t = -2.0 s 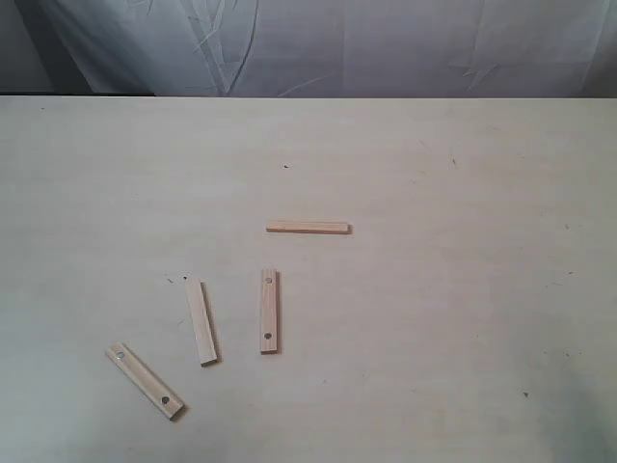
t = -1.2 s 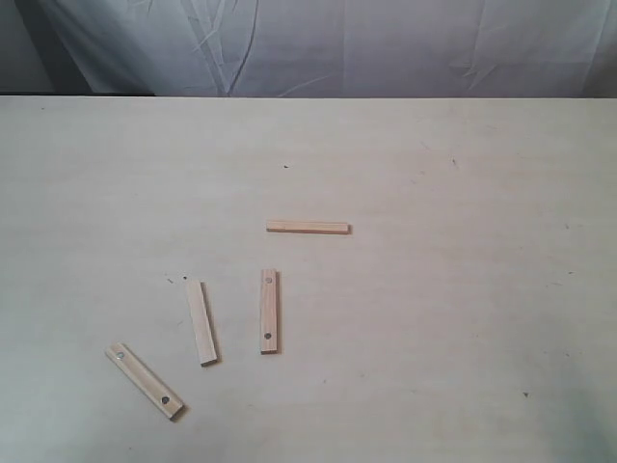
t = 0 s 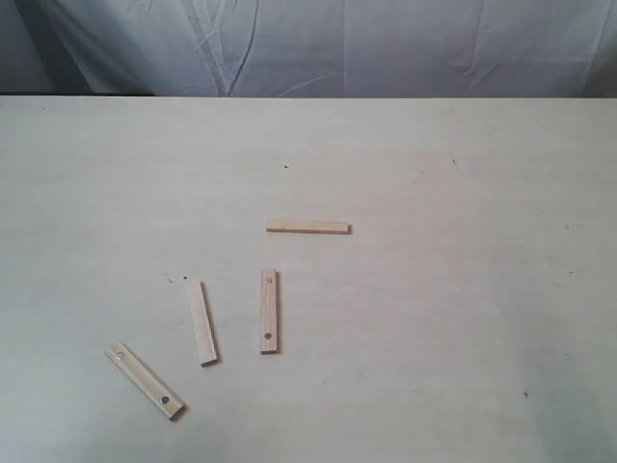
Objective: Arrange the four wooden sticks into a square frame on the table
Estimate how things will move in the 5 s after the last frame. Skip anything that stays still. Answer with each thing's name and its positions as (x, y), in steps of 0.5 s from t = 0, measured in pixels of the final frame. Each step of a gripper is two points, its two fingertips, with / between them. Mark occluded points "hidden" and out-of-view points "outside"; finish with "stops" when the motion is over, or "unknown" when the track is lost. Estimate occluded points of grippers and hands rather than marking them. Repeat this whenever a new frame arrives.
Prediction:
wooden stick with two dots: (269, 311) (269, 311) (269, 311) (269, 311) (269, 311) (269, 311) (269, 311) (269, 311) (313, 238) (333, 237) (336, 246)
robot's right gripper: outside outside outside (464, 237)/(465, 237) (282, 268)/(298, 268) (258, 308)/(279, 308) (255, 304)/(289, 304) (260, 312)/(288, 312) (307, 233)/(326, 237) (328, 235)/(346, 238) (329, 242)/(356, 244)

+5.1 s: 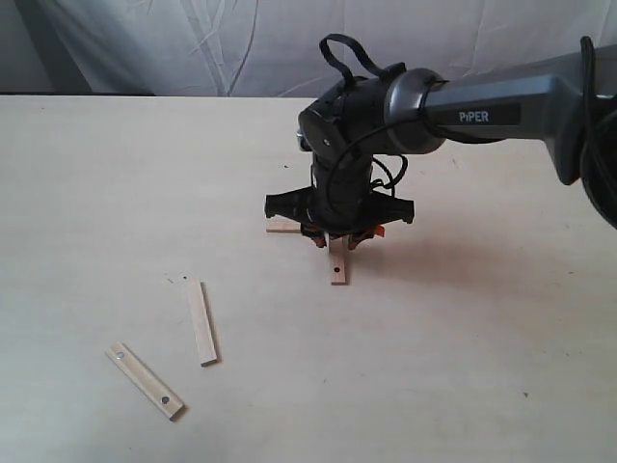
robot's left gripper: outside outside outside outside outside outside (30, 179)/(30, 179) (190, 253)/(191, 253) (199, 269)/(199, 269) (170, 294)/(210, 285) (179, 325)/(218, 315)
robot's right gripper: (326, 242)/(358, 245) (394, 210)/(395, 210) (502, 227)/(503, 227) (508, 230)/(508, 230) (508, 223)/(508, 223) (509, 220)/(509, 220) (509, 214)/(510, 214) (513, 202)/(513, 202) stops

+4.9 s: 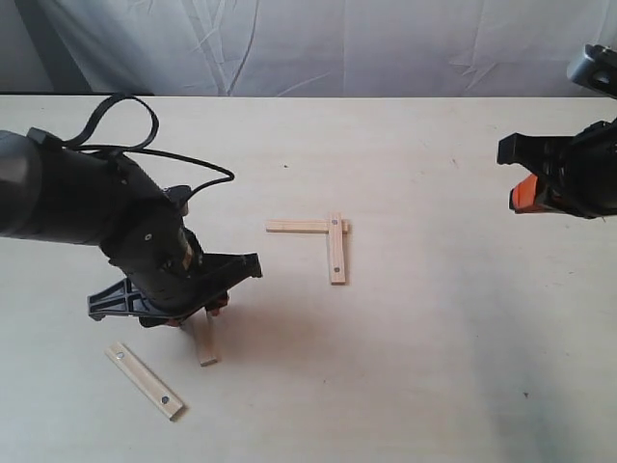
plain wooden stick: (202, 322) (202, 322) (256, 233) (267, 244) (273, 249) stops
robot's left gripper: (177, 319)/(216, 308) (190, 321)/(210, 317) (256, 211)/(276, 212) (262, 242)/(280, 243) (266, 246)/(284, 247) (260, 247)/(288, 249) (238, 220)/(239, 221) (167, 229)/(167, 230) (128, 335)/(127, 337) (152, 327)/(121, 371) (150, 349)/(118, 390)
robot's right gripper: (513, 202)/(513, 202) (513, 200)/(513, 200) (510, 203)/(510, 203) (506, 202)/(506, 202) (506, 202)/(506, 202) (506, 202)/(506, 202) (504, 200)/(504, 200) (501, 214)/(501, 214) (499, 217)/(499, 217) (495, 214)/(495, 214) (497, 205)/(497, 205)

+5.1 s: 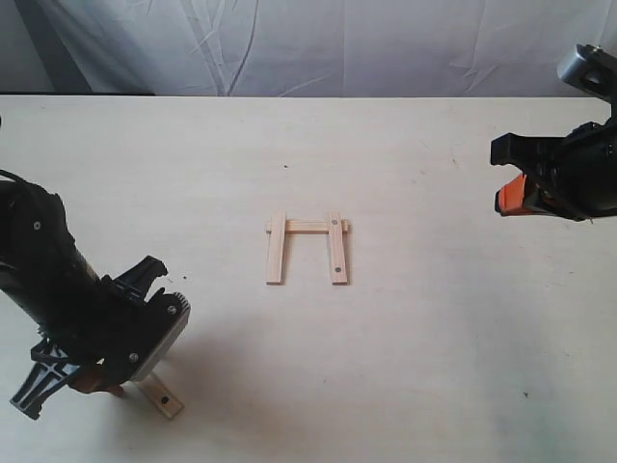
wooden stick with two dots: (145, 380) (143, 382) (200, 312) (293, 215) (306, 245) (313, 263) stops
robot's left gripper: (151, 349)/(117, 389) (141, 360)/(112, 390) (190, 263)/(182, 285) (300, 230)/(295, 249) (302, 255)/(297, 273) (298, 255)/(294, 273) (297, 259)/(295, 277) (294, 254)/(292, 279) (291, 244)/(291, 269) (233, 201)/(234, 202) (67, 116)/(67, 116)
robot's right gripper: (497, 205)/(497, 205) (497, 204)/(498, 204) (498, 203)/(498, 203) (499, 198)/(499, 198) (498, 196)/(498, 196) (498, 196)/(498, 196) (498, 196)/(498, 196) (498, 196)/(499, 196) (500, 193)/(500, 193) (515, 198)/(515, 198) outside

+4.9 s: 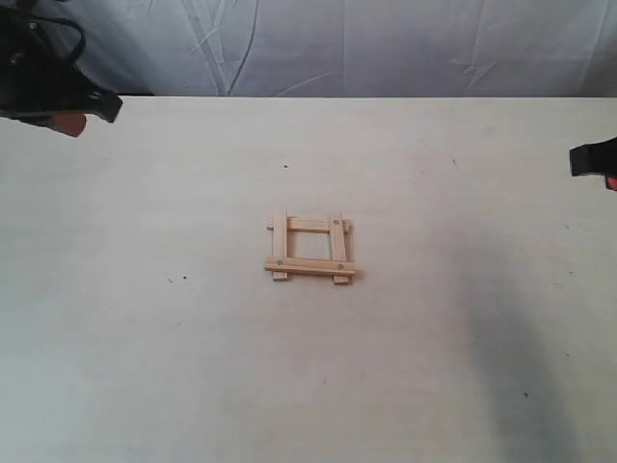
robot's left gripper: (81, 126)/(82, 126) (4, 170)/(5, 170) outside outside outside outside outside outside outside outside outside
robot's right gripper: (611, 177)/(611, 177) outside outside outside outside outside stops

